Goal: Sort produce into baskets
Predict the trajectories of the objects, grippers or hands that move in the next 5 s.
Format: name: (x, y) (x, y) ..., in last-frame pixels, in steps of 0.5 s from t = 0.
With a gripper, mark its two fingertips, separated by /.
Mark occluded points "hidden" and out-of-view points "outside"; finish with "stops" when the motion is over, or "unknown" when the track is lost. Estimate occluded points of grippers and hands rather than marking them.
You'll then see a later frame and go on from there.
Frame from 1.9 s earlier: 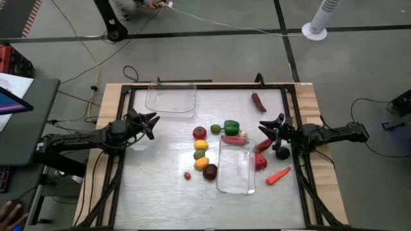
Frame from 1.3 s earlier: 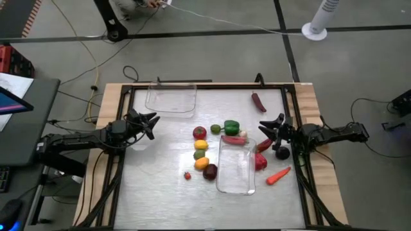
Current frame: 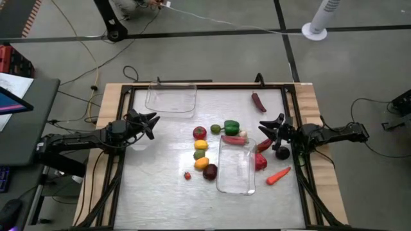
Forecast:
robot's left gripper: (157, 114)/(160, 117) (157, 115)/(159, 117) (159, 116)/(161, 118) (156, 112)/(159, 114) (166, 137)/(165, 142) (176, 149)/(175, 157) (188, 166)/(185, 177) (194, 165)/(195, 176) (189, 168)/(188, 179) (188, 170)/(188, 178) (190, 174)/(189, 179)
robot's right gripper: (258, 127)/(260, 122) (258, 127)/(260, 122) (258, 127)/(260, 122) (259, 126)/(259, 122) (258, 125)/(259, 121) (259, 120)/(261, 113) (253, 123)/(255, 115) (246, 131)/(247, 123) stops

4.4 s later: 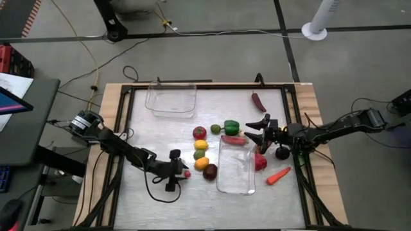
small red strawberry: (187, 174) (188, 174) (191, 174) (187, 132) (178, 111) (186, 104) stops
red tomato: (200, 133) (200, 133) (200, 133) (200, 133) (200, 133) (200, 133) (200, 133) (197, 131) (194, 129) (176, 99) (175, 99)
robot's left gripper: (189, 170)/(188, 178) (189, 172)/(188, 178) (191, 175)/(191, 178) (188, 133)/(189, 136) (172, 100)/(177, 105) (188, 128)/(191, 137) (203, 125)/(208, 137) (197, 125)/(202, 136) (196, 122)/(200, 132) (173, 90)/(182, 98) (183, 103)/(190, 115)

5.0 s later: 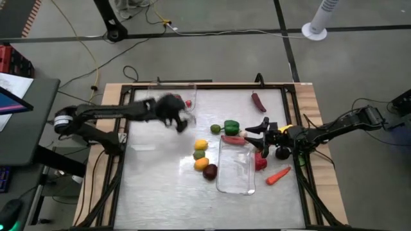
yellow lemon: (201, 145) (201, 145) (202, 145) (185, 107) (175, 107) (181, 110) (185, 110) stops
orange-yellow mango: (202, 164) (200, 167) (198, 169) (198, 169) (198, 169) (198, 169) (199, 167) (201, 165) (202, 157) (196, 128) (170, 96)
oval dull green fruit: (199, 155) (199, 156) (199, 158) (198, 159) (198, 159) (198, 159) (197, 157) (194, 154) (191, 152) (188, 154) (187, 155)
robot's left gripper: (185, 107)/(191, 120) (199, 137)/(201, 149) (200, 141)/(202, 149) (185, 102)/(189, 109) (168, 92)/(177, 101) (192, 132)/(194, 144) (199, 162)/(199, 173) (197, 162)/(198, 173) (200, 160)/(201, 167) (192, 127)/(195, 133) (166, 95)/(173, 102)

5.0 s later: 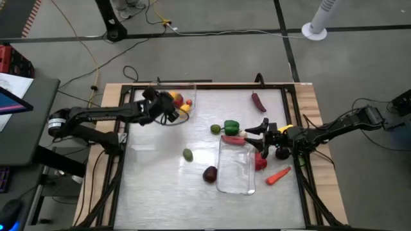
red tomato: (177, 100) (171, 96) stops
orange-yellow mango: (170, 96) (159, 108) (159, 108) (159, 108) hidden hidden (158, 107) stops
oval dull green fruit: (187, 155) (187, 155) (188, 155) (185, 145) (179, 117) hidden (177, 108) (177, 108) hidden hidden (177, 108)
robot's left gripper: (166, 95)/(173, 102) (186, 129)/(188, 141) (189, 146)/(190, 158) (191, 149)/(191, 158) (179, 113)/(183, 122) (163, 90)/(171, 99) (181, 113)/(186, 125) (204, 130)/(204, 141) (211, 119)/(210, 130) (215, 122)/(215, 133) (214, 127)/(214, 135)

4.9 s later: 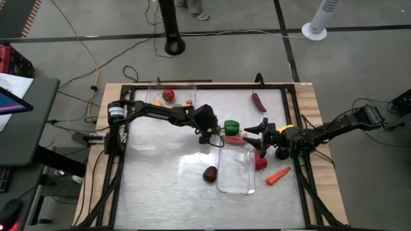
round green lime: (216, 129) (215, 130) hidden hidden (168, 108) (168, 108) (168, 108) (168, 108) hidden hidden hidden
dark purple avocado: (210, 174) (210, 174) (210, 174) (210, 174) (210, 174) (210, 173) (208, 171) (192, 131) (170, 93) (170, 99) (173, 101)
robot's left gripper: (215, 125)/(215, 133) (213, 128)/(213, 133) (186, 99)/(188, 104) (180, 105)/(186, 115) (205, 154)/(204, 167) (210, 166)/(208, 183) (211, 169)/(209, 182) (190, 125)/(194, 137) (169, 94)/(177, 105) (179, 97)/(186, 111) (186, 123)/(190, 137)
robot's right gripper: (243, 138)/(244, 129) (243, 138)/(244, 129) (243, 139)/(244, 130) (243, 138)/(244, 130) (243, 138)/(244, 130) (243, 138)/(244, 130) (243, 138)/(244, 130) (243, 138)/(244, 130) (243, 139)/(244, 130) (242, 135)/(244, 126) (249, 108)/(257, 103)

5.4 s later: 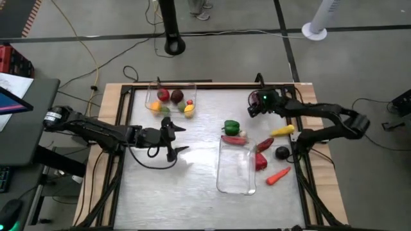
dark purple sweet potato: (258, 102) (259, 102) (260, 103) (261, 103) (263, 100) (264, 102) (260, 104) (245, 133) (238, 156) stops
robot's left gripper: (186, 130)/(189, 146) (190, 126)/(193, 143) (191, 120)/(195, 137) (190, 121)/(194, 138) (188, 124)/(192, 141) (188, 123)/(191, 140) (189, 123)/(192, 140) (188, 123)/(192, 140) (189, 128)/(192, 145) (187, 133)/(190, 150) (187, 138)/(189, 155)
robot's right gripper: (251, 104)/(258, 100) (254, 103)/(257, 101) (252, 107)/(253, 107) (250, 105)/(256, 100) (253, 104)/(261, 97) (257, 106)/(262, 99) (255, 106)/(259, 101) (237, 136)/(239, 128) (244, 152)/(248, 139) (266, 143)/(271, 132) (262, 161)/(267, 149)

